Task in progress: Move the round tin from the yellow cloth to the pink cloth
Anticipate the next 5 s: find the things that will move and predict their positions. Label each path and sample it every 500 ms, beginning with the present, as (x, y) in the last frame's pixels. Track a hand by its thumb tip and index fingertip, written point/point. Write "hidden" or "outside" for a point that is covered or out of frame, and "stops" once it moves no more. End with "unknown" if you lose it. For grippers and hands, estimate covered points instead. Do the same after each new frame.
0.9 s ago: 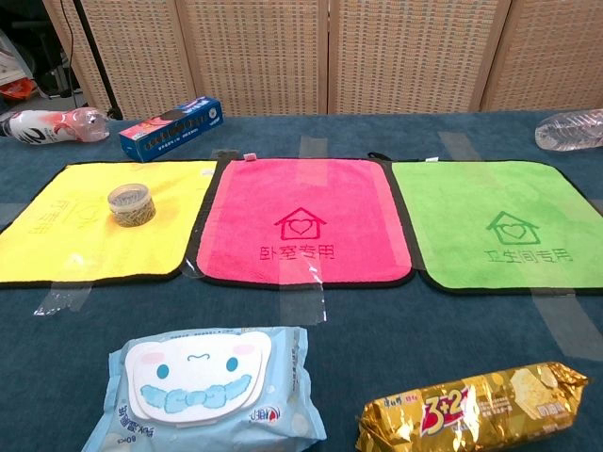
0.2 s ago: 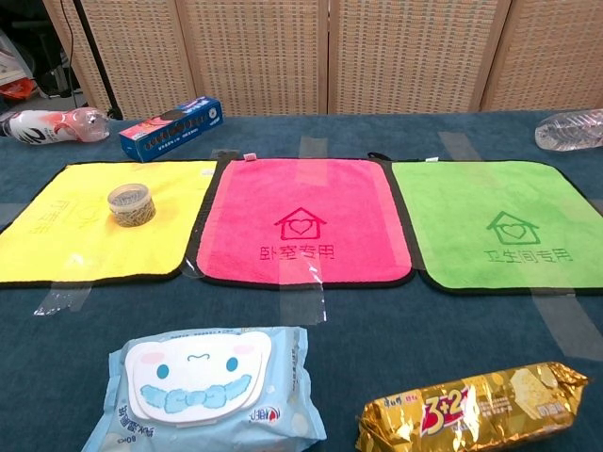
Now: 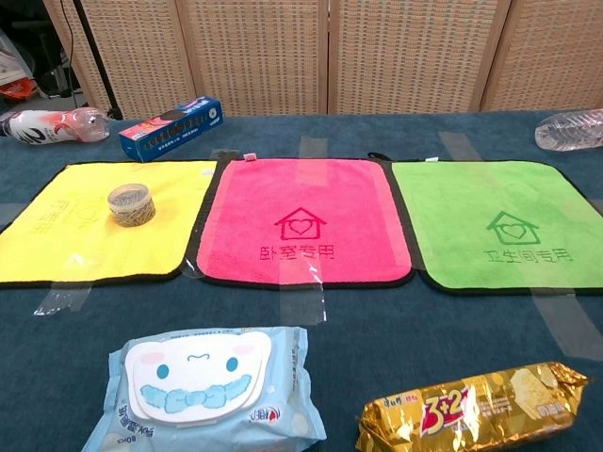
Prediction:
round clear tin: (132, 205) (132, 205) (132, 205) (132, 205) (132, 205) (132, 205) (132, 205) (132, 205) (136, 205) (153, 206) (175, 209)
five-fingered robot hand: outside outside outside (34, 167)/(44, 153) (71, 161)/(76, 141) (79, 167)/(80, 152) (96, 180)/(93, 166) (114, 185)/(111, 171) (130, 187)/(126, 171) (149, 187)/(146, 170) (171, 188)/(168, 170)

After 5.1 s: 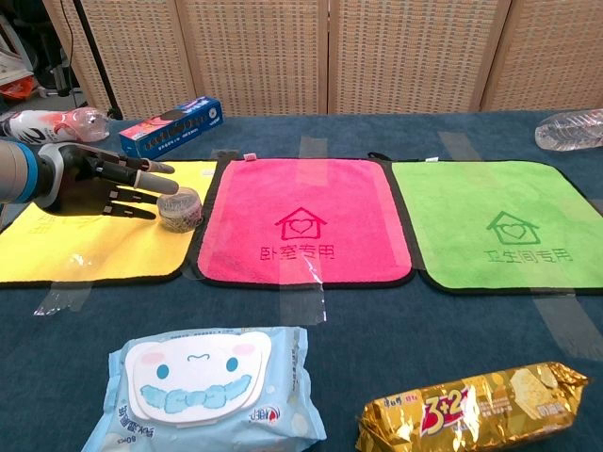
round clear tin: (180, 210) (192, 213) (211, 217) (223, 220) (231, 221) (239, 223) (252, 224) (269, 228) (276, 231) stops
five-fingered robot hand: (176, 188)/(173, 170) (191, 189)/(187, 170) (215, 189)/(209, 170) (230, 191)/(223, 171) (243, 190)/(233, 172) (251, 185)/(239, 172) (264, 175)/(250, 165) (283, 171)/(266, 165) (260, 171)/(245, 145) (165, 151)/(169, 73) (44, 188)/(70, 69)

